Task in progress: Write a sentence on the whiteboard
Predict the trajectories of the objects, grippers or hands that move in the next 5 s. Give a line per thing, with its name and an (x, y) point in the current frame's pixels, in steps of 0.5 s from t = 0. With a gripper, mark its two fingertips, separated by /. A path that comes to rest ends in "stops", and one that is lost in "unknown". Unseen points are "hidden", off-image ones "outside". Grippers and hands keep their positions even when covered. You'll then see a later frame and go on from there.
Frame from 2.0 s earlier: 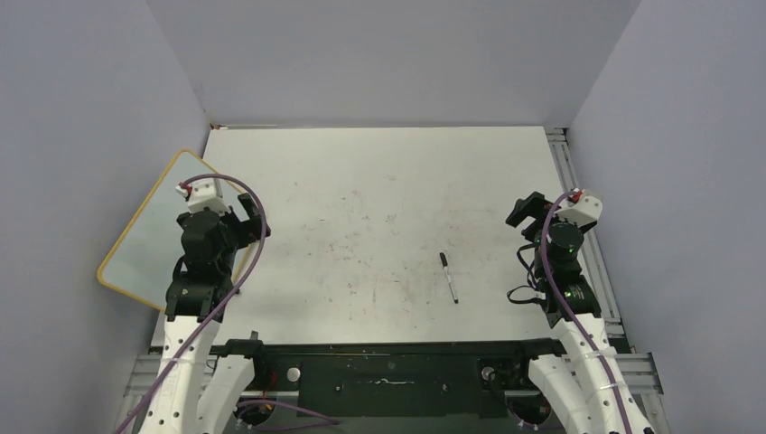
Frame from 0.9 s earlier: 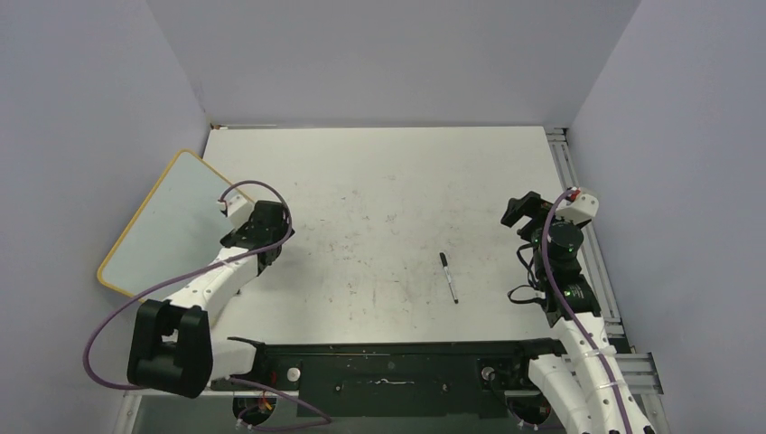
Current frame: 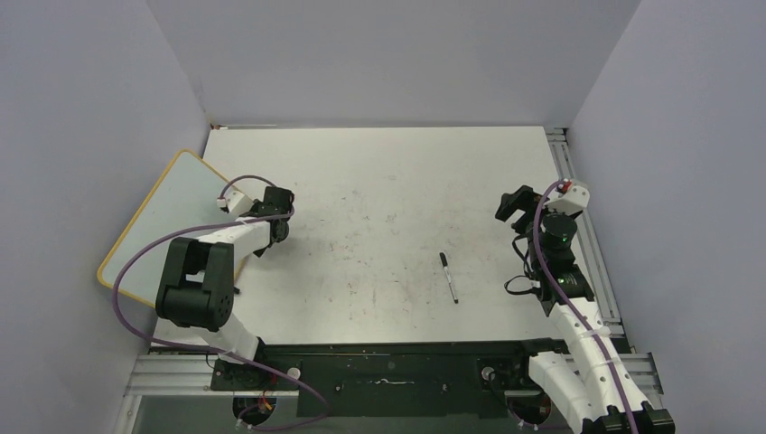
yellow-framed whiteboard: (184, 240) (184, 241) (184, 241) (189, 236) (203, 231) (230, 222) (269, 211) (291, 206) stops
robot's left gripper: (253, 245)/(266, 229) (253, 244)/(262, 230) (255, 240)/(259, 235) (258, 239)/(260, 236) (270, 239)/(273, 236) (296, 239)/(299, 236) (334, 233)/(338, 230) (352, 231)/(356, 228) (360, 235)/(370, 229) (351, 245)/(379, 232) (357, 210)/(391, 216)
robot's right gripper: (506, 195)/(539, 208) (505, 195)/(538, 207) (505, 195)/(538, 207) (505, 195)/(538, 207) (506, 195)/(539, 207) (506, 195)/(539, 207) (506, 195)/(539, 207) (506, 195)/(539, 207) (506, 195)/(539, 207) (502, 195)/(535, 206) (454, 225)/(477, 229)

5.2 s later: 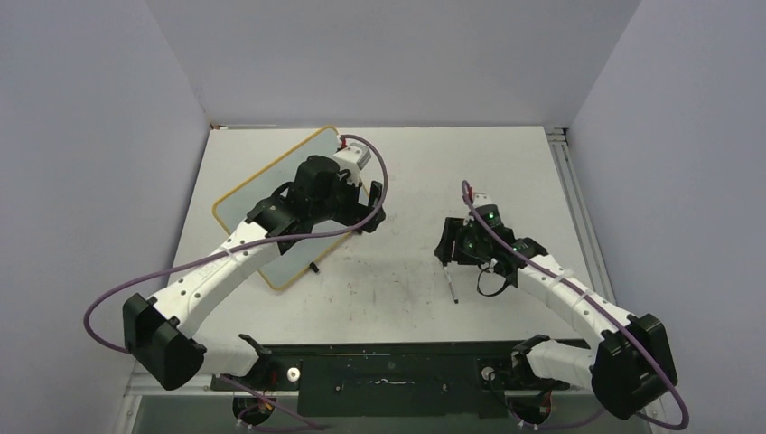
white marker pen: (449, 278) (449, 278) (449, 278) (431, 286) (408, 312) (406, 337) (402, 333) (401, 318) (400, 314) stops
black marker cap: (443, 259) hidden hidden hidden (390, 297) (385, 326) (382, 333) hidden hidden hidden hidden
robot's left gripper: (352, 202)/(385, 216) (356, 224)/(381, 253) (357, 222)/(382, 252) (357, 235)/(376, 271) (375, 290)/(378, 332) (384, 318)/(382, 342) (383, 334)/(383, 337) (378, 301)/(379, 305) (380, 309)/(380, 313) stops
robot's right gripper: (437, 252)/(457, 253) (444, 283)/(459, 283) (449, 290)/(457, 289) (436, 279)/(440, 278) (417, 334)/(420, 333) (415, 346)/(418, 344) (412, 346)/(414, 344) (398, 315)/(417, 302) (392, 302)/(406, 292) (389, 311)/(397, 304) (392, 312)/(396, 309)

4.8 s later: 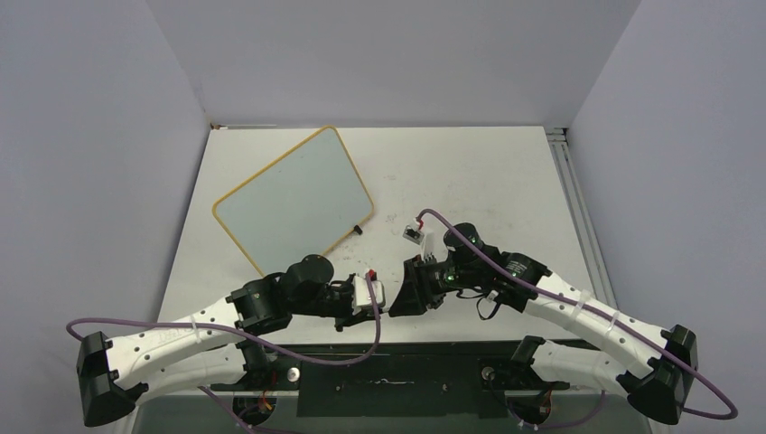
white marker pen: (399, 312) (400, 308) (409, 295) (419, 289) (431, 276) (447, 244) (449, 240) (449, 240) (452, 236) (440, 230) (421, 228)
black marker cap: hidden hidden (388, 294) hidden hidden hidden hidden hidden (370, 295) stops
robot's left gripper: (380, 310)/(381, 314) (380, 311)/(380, 315) (388, 293)/(389, 298) (380, 294)/(381, 299) (373, 289)/(374, 293) (371, 284)/(374, 286) (369, 292)/(373, 294) (366, 288)/(381, 296) (340, 237)/(365, 246) (267, 196)/(295, 197) (202, 198)/(231, 190)
robot's right gripper: (390, 313)/(396, 308) (393, 311)/(396, 309) (404, 293)/(407, 290) (421, 288)/(424, 284) (431, 278)/(434, 274) (446, 245)/(451, 243) (446, 242)/(451, 240) (446, 241)/(451, 240) (450, 238)/(455, 236) (439, 229)/(444, 227) (417, 236)/(421, 233)

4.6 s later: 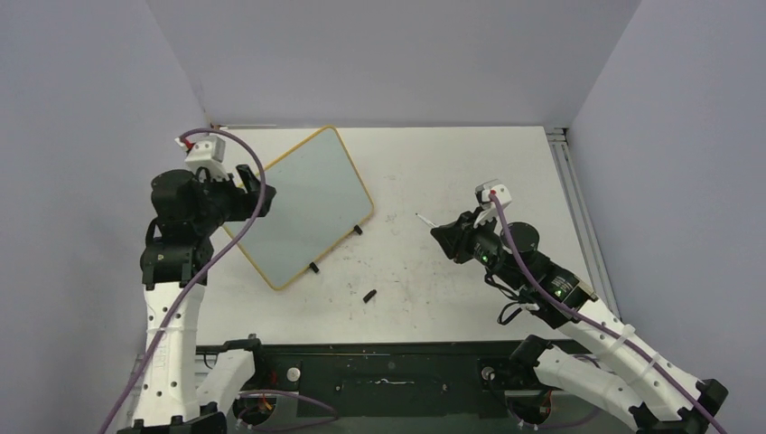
yellow-framed whiteboard: (297, 209) (297, 209) (297, 209) (297, 209) (297, 209) (297, 209) (297, 209) (296, 209) (298, 209) (308, 211) (321, 213)
white marker pen: (436, 228) (415, 228) (401, 228) (414, 223) (427, 221) (430, 221) (427, 222) stops
robot's left gripper: (245, 189)/(273, 188) (199, 206)/(228, 196) (207, 223)/(232, 212) (249, 231)/(270, 225) (304, 264)/(324, 259) (311, 271)/(327, 264) (309, 274)/(321, 268) (312, 269)/(316, 267) (314, 269)/(318, 267) (326, 271)/(331, 269) (336, 274)/(341, 272)
robot's right gripper: (433, 230)/(438, 228) (410, 237)/(415, 234) (398, 231)/(402, 228) (404, 231)/(408, 228) (428, 224)/(433, 221) (431, 223)/(436, 220) (427, 224)/(431, 222) (420, 226)/(425, 223) stops

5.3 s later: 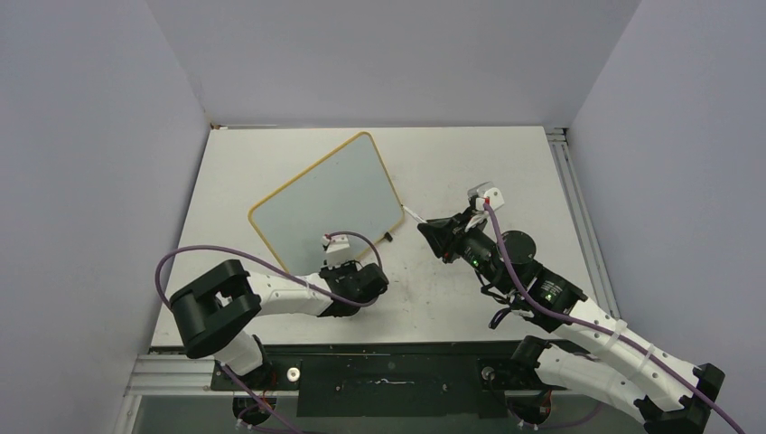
white marker pen: (423, 222) (426, 219) (433, 215) (456, 195) (422, 199) (362, 216) (325, 223) (307, 223) (299, 224) (297, 222) (299, 240)
robot's left gripper: (344, 276)/(349, 275) (351, 280)/(362, 277) (362, 279)/(382, 279) (352, 191)/(376, 196) (249, 188)/(274, 187) (262, 219)/(279, 217) (264, 216)/(271, 216) stops
robot's right gripper: (420, 224)/(425, 221) (423, 222)/(428, 220) (430, 216)/(436, 214) (453, 197)/(459, 196) (419, 202)/(424, 199) (360, 222)/(364, 219) (320, 225)/(324, 221) (304, 225)/(308, 220) (295, 226)/(299, 222) (293, 224)/(297, 220) (298, 240)/(302, 236)

